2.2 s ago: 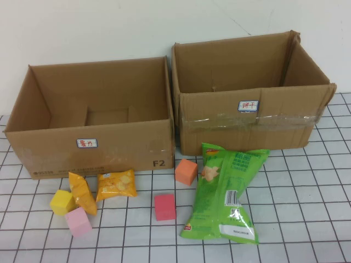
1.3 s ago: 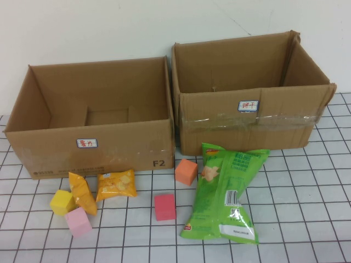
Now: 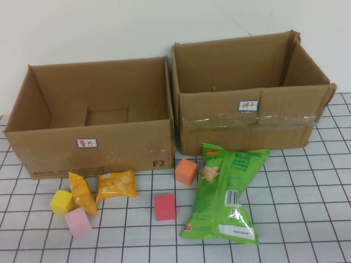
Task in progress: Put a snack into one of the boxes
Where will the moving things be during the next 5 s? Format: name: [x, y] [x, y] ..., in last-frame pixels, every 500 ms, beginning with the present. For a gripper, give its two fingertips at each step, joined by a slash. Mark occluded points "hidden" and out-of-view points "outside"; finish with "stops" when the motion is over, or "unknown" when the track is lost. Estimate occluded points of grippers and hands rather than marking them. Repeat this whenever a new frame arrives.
small orange snack packet: [82, 193] [82, 193] [82, 193] [82, 193] [82, 193] [82, 193] [83, 193] [83, 194] [85, 195] [107, 144] [171, 59]
robot's left gripper: outside outside outside outside outside [45, 203]/[45, 203] [70, 192]/[93, 192] [70, 185]/[98, 184] [84, 189]/[94, 189] [93, 158]/[104, 158] [189, 10]/[200, 9]

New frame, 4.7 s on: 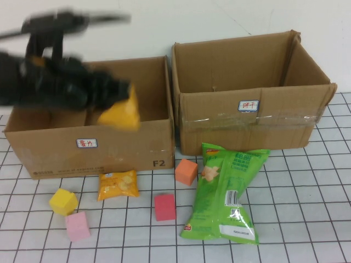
small orange snack packet: [122, 108] [204, 26] hidden hidden hidden hidden hidden hidden hidden hidden hidden
green chip bag: [225, 193] [225, 193] [225, 193] [225, 193] [225, 193] [225, 193] [225, 193] [224, 193] [225, 193] [222, 192] [214, 192]
robot's left gripper: [121, 93]/[132, 92] [206, 9]/[219, 9] [207, 24]/[219, 29] [122, 23]/[122, 23] [61, 156]/[61, 156] [35, 219]/[35, 219] [40, 226]/[40, 226] [40, 224]/[40, 224] stops
robot's right gripper: outside outside outside outside [336, 225]/outside [286, 201]/[300, 191] [236, 213]/[251, 202] [224, 210]/[238, 201] [225, 210]/[237, 202] [224, 219]/[239, 210] [220, 214]/[221, 213]

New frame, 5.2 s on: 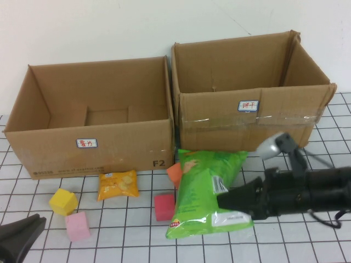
green chip bag: [210, 193] [205, 150] [175, 91] [141, 52] [144, 77] [152, 83] [153, 73] [144, 68] [130, 61] [132, 116] [131, 115]
robot's left gripper: [40, 222]/[40, 222] [40, 222]/[40, 222] [40, 224]/[40, 224] [40, 226]/[40, 226] [43, 226]/[43, 226] [44, 224]/[44, 224] [44, 224]/[44, 224] [44, 224]/[44, 224] [43, 219]/[43, 219] [43, 219]/[43, 219] [53, 229]/[53, 229]
robot's right gripper: [218, 201]/[219, 201] [226, 163]/[226, 163] [177, 68]/[177, 68] [150, 37]/[150, 37] [154, 68]/[154, 68] [161, 72]/[161, 72] [161, 57]/[161, 57] [157, 61]/[157, 61] [130, 50]/[131, 50] [104, 81]/[122, 66] [151, 93]/[151, 91]

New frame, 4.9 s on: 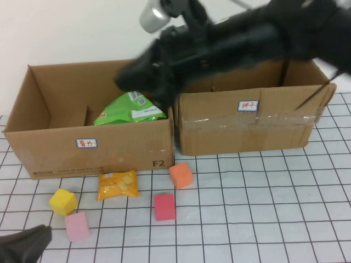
small orange snack packet: [118, 185] [118, 185] [118, 185] [118, 185] [117, 185] [117, 185] [117, 185] [115, 187] [165, 133] [212, 39] hidden
robot's left gripper: [47, 233]/[47, 233] [100, 198]/[100, 198] [111, 194]/[131, 195] [116, 185]/[149, 190] [115, 179]/[148, 185] [99, 175]/[126, 178] [107, 187]/[133, 189] [102, 196]/[122, 197] [161, 128]/[184, 133] [205, 52]/[232, 58] [157, 42]/[158, 42]
robot's right gripper: [122, 81]/[124, 78] [265, 125]/[266, 124] outside outside outside outside outside outside stops

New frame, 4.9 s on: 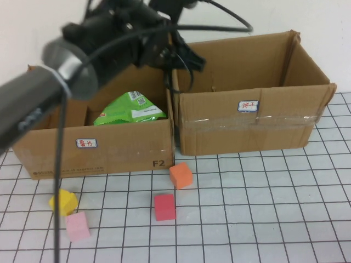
robot's left gripper: [171, 53]/[175, 54] outside [33, 111]/[33, 112] outside outside outside stops

